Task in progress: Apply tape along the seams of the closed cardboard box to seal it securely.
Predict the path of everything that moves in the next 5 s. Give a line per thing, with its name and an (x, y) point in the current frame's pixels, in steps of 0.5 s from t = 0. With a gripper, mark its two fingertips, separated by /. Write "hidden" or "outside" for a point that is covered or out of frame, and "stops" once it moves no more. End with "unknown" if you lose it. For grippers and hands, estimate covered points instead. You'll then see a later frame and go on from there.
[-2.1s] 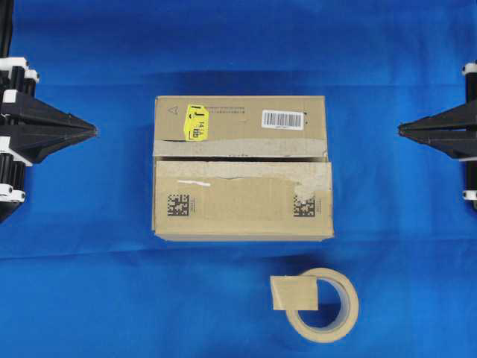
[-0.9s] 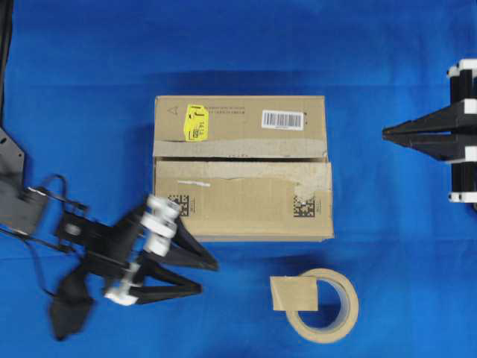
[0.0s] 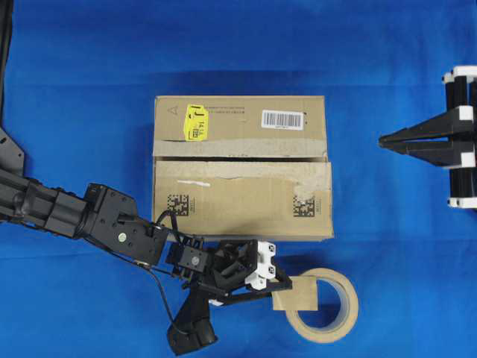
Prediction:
piece of tan tape: (294, 293) (298, 297) (295, 306) (286, 272) (266, 191) (257, 161) (247, 156) (241, 156) stops
robot's left gripper: (298, 291)/(275, 298) (283, 294)/(281, 295) (288, 306)/(286, 307) (275, 268)/(273, 269) (252, 181)/(250, 182) (245, 157)/(244, 158) (231, 154)/(229, 156) (225, 156)/(223, 158) (225, 157)/(223, 159) stops
robot's right gripper: (389, 148)/(388, 141) (386, 150)/(385, 144) (382, 152)/(382, 145) (383, 152)/(382, 146) (382, 152)/(382, 146) (378, 154)/(377, 148) (375, 155)/(374, 149) (353, 155)/(352, 149) (301, 164)/(301, 120) (256, 158)/(257, 122) (237, 166)/(240, 134)

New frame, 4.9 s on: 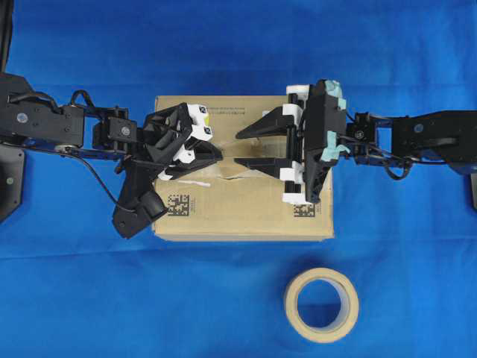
piece of tan tape: (240, 157) (239, 158) (238, 159) (234, 160) (230, 160) (227, 161) stops
robot's left gripper: (225, 160)/(223, 162) (224, 162)/(223, 163) (221, 160)/(219, 161) (225, 150)/(213, 158) (228, 146)/(207, 159) (225, 146)/(203, 157) (224, 148)/(202, 159) (217, 148)/(196, 160) (225, 127)/(214, 152) (223, 125)/(222, 147) (220, 135)/(220, 146)
robot's right gripper: (238, 164)/(241, 132) (235, 173)/(239, 143) (235, 176)/(240, 147) (236, 177)/(241, 148) (237, 177)/(242, 148) (239, 178)/(243, 149) (244, 177)/(249, 148) (246, 177)/(250, 148) (247, 175)/(252, 146) (250, 176)/(254, 145) (252, 155)/(256, 126)

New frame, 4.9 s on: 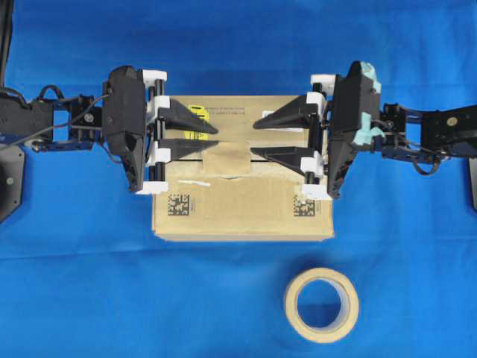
robot's left gripper: (220, 131)/(220, 145) (226, 151)/(226, 154) (225, 157)/(225, 160) (211, 160)/(211, 163) (203, 153)/(203, 157) (228, 156)/(228, 160) (227, 178)/(227, 182) (213, 178)/(213, 182) (196, 180)/(196, 183) (170, 166)/(170, 170) unknown
robot's right gripper: (255, 155)/(259, 123) (240, 144)/(241, 140) (226, 154)/(226, 149) (241, 160)/(242, 156) (255, 156)/(256, 152) (235, 150)/(235, 146) (229, 168)/(229, 164) (243, 174)/(244, 170) (259, 178)/(259, 174) (299, 165)/(299, 159) unknown

